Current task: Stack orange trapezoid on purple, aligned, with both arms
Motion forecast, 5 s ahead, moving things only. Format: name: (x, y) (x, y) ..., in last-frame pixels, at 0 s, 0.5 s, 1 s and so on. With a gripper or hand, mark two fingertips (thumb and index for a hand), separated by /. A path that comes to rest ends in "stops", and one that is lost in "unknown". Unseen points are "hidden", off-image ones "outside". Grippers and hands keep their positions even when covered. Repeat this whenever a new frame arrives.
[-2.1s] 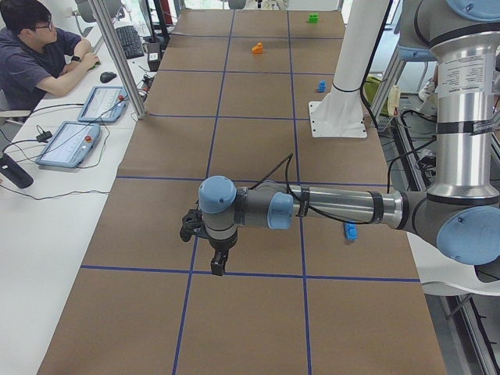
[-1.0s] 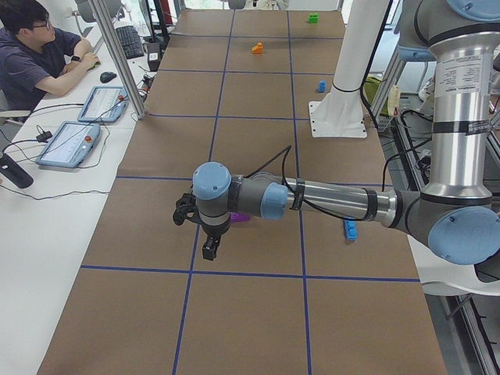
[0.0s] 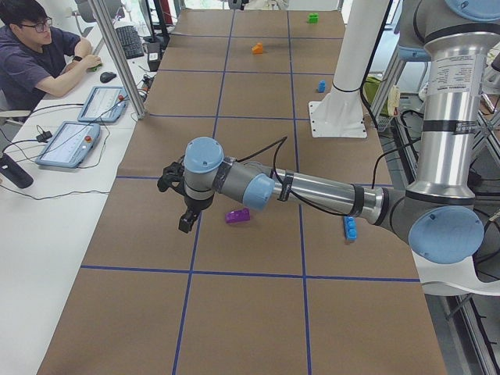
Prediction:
purple trapezoid block: (237, 216) (237, 216) (237, 216) (237, 216) (237, 216) (237, 215) (237, 214) (240, 188) (245, 149) (250, 123) (252, 116)
hand on the left: (96, 57)/(102, 61) (60, 43)/(68, 38) (26, 30)/(36, 17) (22, 31)/(30, 18) (20, 32)/(25, 19) (27, 34)/(31, 23) (34, 36)/(36, 26) (36, 38)/(41, 26) (36, 40)/(45, 24) (39, 40)/(50, 27) (47, 39)/(54, 35)
robot's left gripper: (189, 228)/(204, 206) (207, 224)/(211, 201) (227, 220)/(228, 200) (236, 223)/(238, 205) (239, 220)/(240, 210) (240, 219)/(241, 211) (240, 219)/(241, 212) (238, 201)/(239, 194) (238, 154)/(239, 149) (257, 121)/(258, 117) (258, 113)/(258, 109)
robot's right gripper: (242, 13)/(235, 7) (242, 22)/(236, 16) stops

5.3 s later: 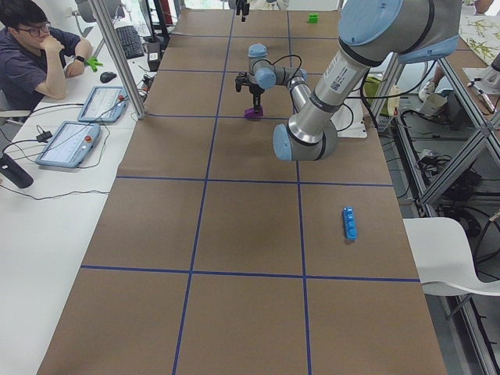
robot's left gripper: (257, 114)/(257, 110) (256, 116)/(256, 111) (256, 116)/(256, 112) (256, 116)/(257, 112) (253, 113)/(254, 102) (243, 121)/(249, 109) (210, 160)/(224, 147) (202, 180)/(219, 165) stops
robot's right gripper: (243, 24)/(238, 18) (243, 24)/(238, 18) (243, 24)/(238, 18) (243, 24)/(238, 18) (243, 24)/(238, 18) (250, 25)/(246, 19) (256, 36)/(255, 29) (257, 49)/(255, 42) (257, 52)/(255, 47) (259, 53)/(257, 50) (259, 53)/(258, 51)

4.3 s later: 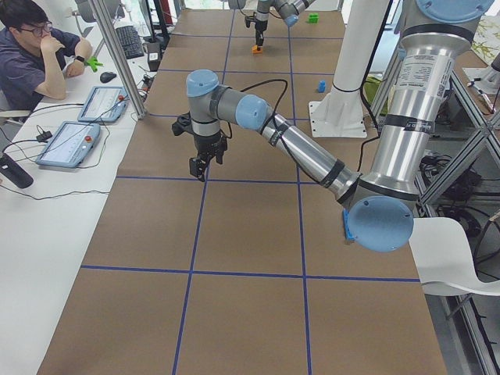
orange trapezoid block: (257, 48) (256, 50) (254, 51) (245, 58) (238, 65) (244, 78) (249, 91) (253, 100) (254, 102) stops
robot's left gripper: (202, 181)/(219, 165) (202, 180)/(219, 164) (204, 184)/(220, 168) (208, 201)/(222, 182) (210, 201)/(220, 180) stops
robot's right gripper: (258, 53)/(257, 49) (259, 53)/(258, 51) (256, 54)/(255, 51) (244, 56)/(243, 53) (240, 70)/(240, 67) (247, 85)/(247, 82) (251, 99)/(252, 96) (256, 106)/(257, 102) stops

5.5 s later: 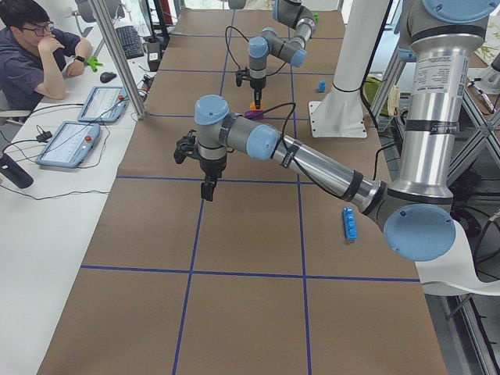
robot's left gripper: (209, 200)/(218, 179) (209, 200)/(218, 178) (209, 200)/(218, 179) (209, 200)/(218, 179) (209, 200)/(218, 179) (209, 200)/(218, 179) (209, 200)/(218, 179) (210, 201)/(218, 180) (210, 205)/(218, 184) (211, 208)/(219, 186) (214, 222)/(222, 199)
robot's right gripper: (257, 110)/(258, 106) (257, 110)/(258, 106) (258, 111)/(258, 107) (259, 113)/(259, 108) (260, 113)/(259, 109) (259, 114)/(258, 106) (256, 110)/(255, 99) (239, 87)/(239, 78) (228, 48)/(226, 39) (230, 20)/(226, 12) (246, 12)/(242, 5)

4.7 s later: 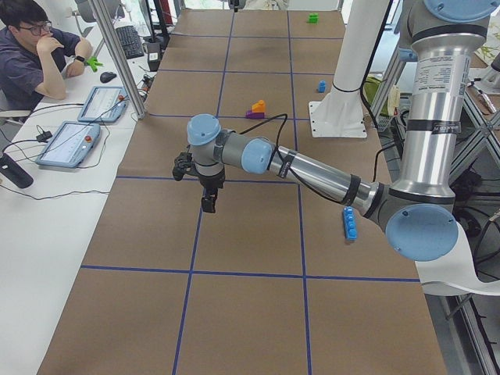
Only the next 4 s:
hand on the left: (44, 34)/(52, 35) (44, 34)/(51, 35) (44, 34)/(51, 35) (45, 35)/(52, 35) (46, 35)/(53, 36) (71, 45)/(77, 47) (93, 55)/(99, 59) (93, 57)/(99, 61) (94, 59)/(99, 63)
hand on the right: (66, 70)/(66, 76) (66, 70)/(66, 76) (66, 70)/(66, 76) (66, 70)/(66, 76) (66, 70)/(66, 76) (66, 68)/(65, 74) (60, 58)/(57, 61) (47, 39)/(44, 37) (37, 25)/(34, 19)
robot's left gripper: (212, 212)/(220, 190) (216, 234)/(223, 209) (226, 260)/(233, 233) (228, 266)/(235, 238) stops
robot's right gripper: (236, 14)/(232, 7) (250, 11)/(247, 4) stops

